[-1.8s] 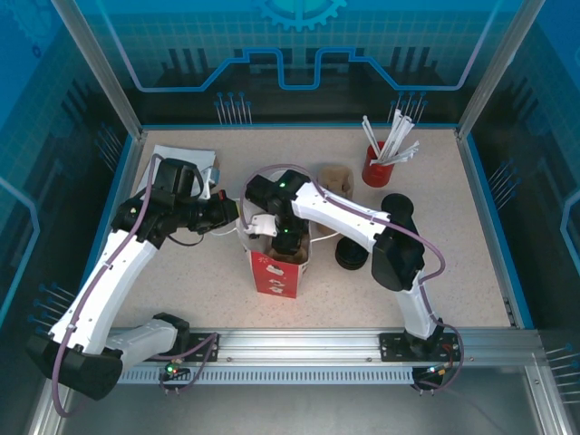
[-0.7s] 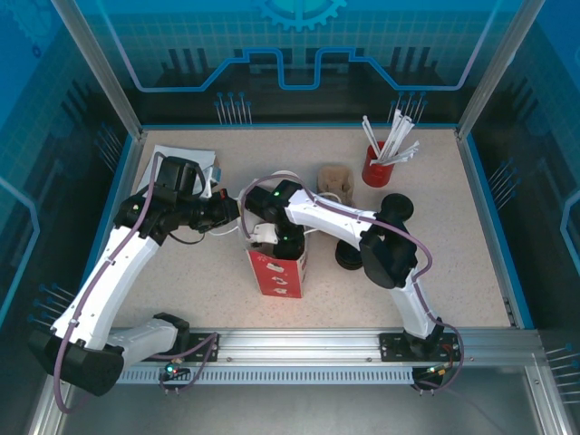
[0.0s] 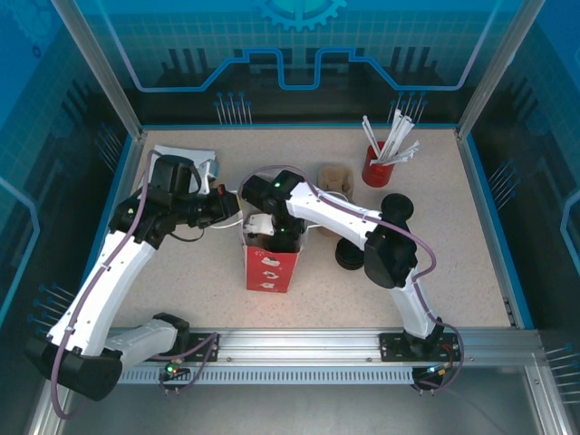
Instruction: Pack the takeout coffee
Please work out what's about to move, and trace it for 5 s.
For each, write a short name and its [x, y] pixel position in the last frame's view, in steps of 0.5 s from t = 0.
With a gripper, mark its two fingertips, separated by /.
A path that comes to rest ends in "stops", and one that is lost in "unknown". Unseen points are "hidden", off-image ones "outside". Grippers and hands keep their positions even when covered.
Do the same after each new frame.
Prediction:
robot's left gripper: [240, 206]/[240, 206] [240, 206]/[240, 206] [240, 212]/[240, 212] [240, 214]/[240, 214] [241, 214]/[241, 214] [242, 213]/[242, 213] [241, 212]/[244, 211] [227, 201]/[241, 197] [229, 174]/[253, 177] [260, 182]/[276, 193] [256, 179]/[256, 179]
robot's right gripper: [285, 255]/[288, 236] [284, 256]/[288, 234] [280, 252]/[286, 225] [266, 240]/[276, 210] [260, 216]/[274, 188] [276, 180]/[295, 152] [305, 184]/[330, 162] [333, 177]/[365, 157] [341, 180]/[374, 164] [351, 181]/[385, 167] [351, 182]/[384, 170]

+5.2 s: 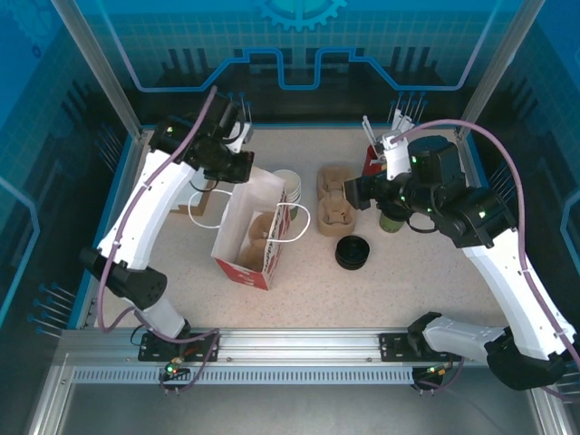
red and white paper bag: [251, 228] [256, 238] [259, 246] [259, 246] [259, 245] [261, 239] [265, 234] [265, 236] [271, 238] stops
brown pulp cup carrier: [258, 242] [263, 248] [266, 253] [266, 253] [266, 253] [263, 248] [262, 233] [264, 229] [267, 239] [270, 247] [273, 248]
robot's left gripper: [245, 176]/[245, 176] [235, 187]/[235, 187] [220, 195]/[244, 196] [230, 181]/[253, 204] [254, 187]/[259, 200] [242, 191]/[242, 191] [240, 191]/[240, 191] [244, 191]/[244, 191] [245, 196]/[245, 196] [238, 205]/[238, 205] [220, 208]/[238, 211]
robot's right gripper: [349, 183]/[382, 170] [347, 184]/[380, 171] [346, 185]/[378, 173] [344, 187]/[378, 172] [344, 188]/[377, 172] [345, 189]/[378, 174] [349, 189]/[383, 177] [353, 191]/[387, 181] [351, 188]/[373, 184] [320, 196]/[329, 193] [270, 222]/[278, 217]

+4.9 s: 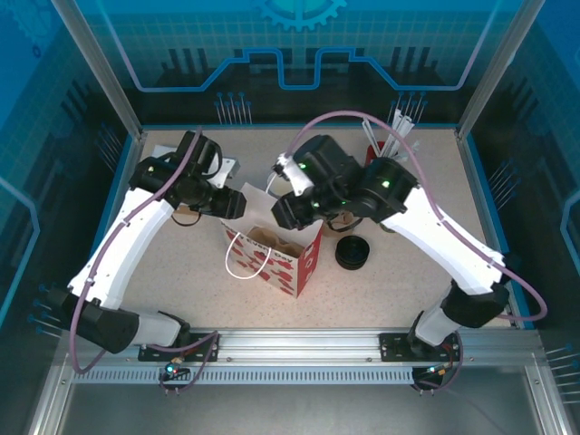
red and white paper bag: [273, 242] [273, 242] [273, 241] [271, 239] [271, 239] [272, 240] [272, 236] [270, 231] [267, 227] stops
brown pulp cup carrier: [273, 248] [273, 248] [273, 248] [273, 246] [272, 246] [272, 247] [272, 244] [271, 239] [268, 236] stops
robot's left gripper: [225, 206]/[241, 209] [216, 213]/[234, 216] stops
robot's right gripper: [277, 216]/[285, 212] [263, 231]/[271, 226] [276, 231]/[279, 228] [275, 236]/[278, 233] [274, 234]/[277, 230] [278, 233]/[281, 230] [284, 228]/[286, 224] [287, 233]/[289, 229] [288, 237]/[290, 233] [288, 241]/[290, 238] [286, 241]/[288, 237]

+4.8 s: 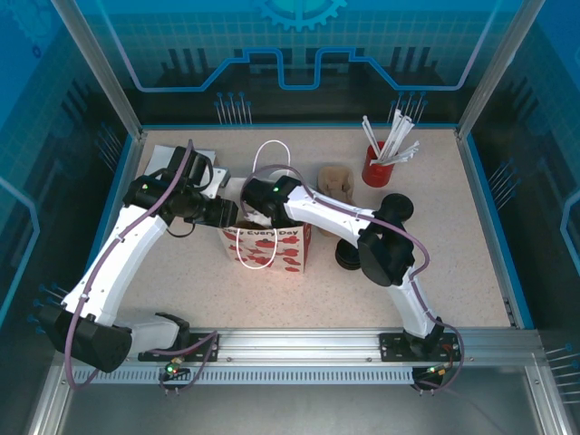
robot's left gripper: [217, 213]/[233, 216] [218, 213]/[234, 216] [218, 213]/[234, 216] [218, 213]/[233, 216] [219, 213]/[234, 216] [219, 213]/[237, 217] [218, 211]/[242, 214] [211, 201]/[240, 204] [199, 199]/[232, 201] stops
robot's right gripper: [286, 241]/[288, 238] [286, 240]/[288, 236] [285, 235]/[287, 232] [280, 230]/[283, 226] [273, 224]/[278, 219] [273, 214]/[278, 209] [273, 214]/[279, 208] [290, 188]/[301, 180] [364, 188]/[400, 181] [395, 202]/[430, 207] [389, 214]/[422, 217]

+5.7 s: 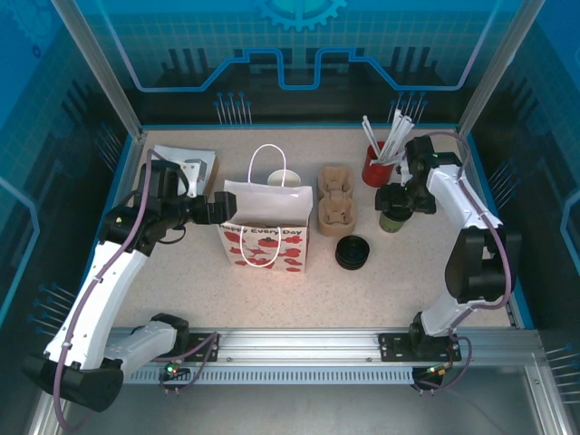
red and white paper bag: [266, 227] [266, 227] [266, 227] [266, 227] [267, 228] [273, 233] [275, 235] stops
brown pulp cup carrier: [266, 236] [266, 236] [266, 236] [266, 236] [268, 236] [273, 240] [277, 242] [277, 243] [276, 246] stops
green coffee cup with black lid: [395, 212] [395, 212] [396, 211] [396, 207] [384, 202] [341, 194] [301, 202] [287, 213] [280, 225] [276, 227] [285, 230]
robot's left gripper: [199, 201]/[232, 201] [199, 201]/[232, 201] [199, 201]/[232, 201] [202, 205]/[233, 204] [219, 210]/[225, 210] [231, 203]/[232, 203] [236, 201]/[241, 202] [236, 199]/[242, 201] [239, 198]/[241, 199] stops
robot's right gripper: [382, 209]/[414, 211] [380, 208]/[412, 211] [381, 210]/[409, 211] [385, 203]/[413, 204] [377, 203]/[406, 200] [338, 201]/[363, 187] [299, 212]/[320, 194] [281, 219]/[302, 202] [271, 236]/[290, 217] [267, 239]/[287, 220] [276, 237]/[297, 218]

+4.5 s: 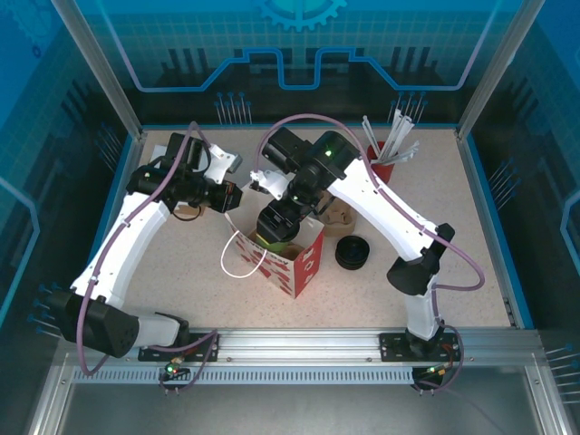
green coffee cup with black lid: [276, 227] [285, 230] [285, 230] [290, 235] [293, 238] [295, 240] [295, 242] [296, 244] [296, 246] hidden hidden
robot's right gripper: [267, 239]/[287, 220] [276, 237]/[297, 218] [277, 238]/[297, 219] [284, 246]/[301, 225] [288, 251]/[303, 229] [291, 252]/[305, 230] [293, 255]/[307, 233] [294, 258]/[307, 235] [295, 261]/[307, 238] stops

